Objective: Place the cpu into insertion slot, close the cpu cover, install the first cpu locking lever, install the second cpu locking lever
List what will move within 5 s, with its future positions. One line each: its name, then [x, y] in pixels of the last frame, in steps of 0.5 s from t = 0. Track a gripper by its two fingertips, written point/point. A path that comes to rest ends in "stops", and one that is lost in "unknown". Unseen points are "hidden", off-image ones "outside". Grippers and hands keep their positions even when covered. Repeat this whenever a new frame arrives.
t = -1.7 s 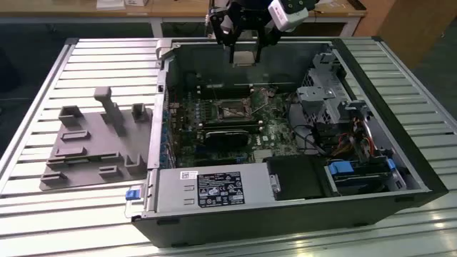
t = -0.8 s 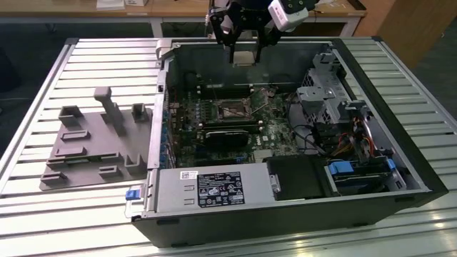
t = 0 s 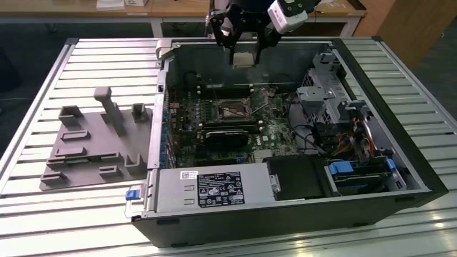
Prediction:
silver cpu chip: [243, 60] [243, 62] [243, 65] [242, 67] [242, 68] [243, 69] [243, 71] [243, 73] [243, 75] stops
gripper: [253, 68]/[233, 68] [253, 71]/[232, 71] [252, 73]/[232, 73] [252, 74]/[232, 74] [252, 76]/[232, 75] [253, 78]/[233, 76] [253, 80]/[233, 77] [253, 82]/[234, 78] [254, 85]/[235, 79] stops

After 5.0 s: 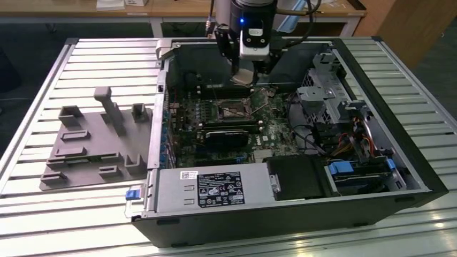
silver cpu chip: [243, 78] [243, 79] [243, 80] [243, 82] [243, 83] [243, 84] [243, 86] [243, 88] [242, 89] stops
gripper: [254, 88]/[237, 80] [254, 89]/[238, 80] [254, 90]/[239, 81] [254, 92]/[240, 81] [253, 94]/[241, 82] [252, 96]/[240, 84] [251, 97]/[240, 85] [250, 99]/[241, 86] [249, 101]/[242, 88] [249, 103]/[242, 90] [247, 104]/[242, 91]

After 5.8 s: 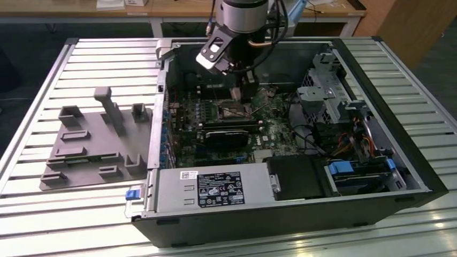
silver cpu chip: [239, 94] [239, 96] [239, 98] [237, 100] [236, 100] [236, 101] [236, 101] stops
gripper: [245, 107]/[241, 93] [245, 109]/[240, 95] [244, 110]/[240, 97] [243, 113]/[239, 99] [242, 113]/[238, 100] [241, 113]/[238, 100] [240, 113]/[237, 100] stops

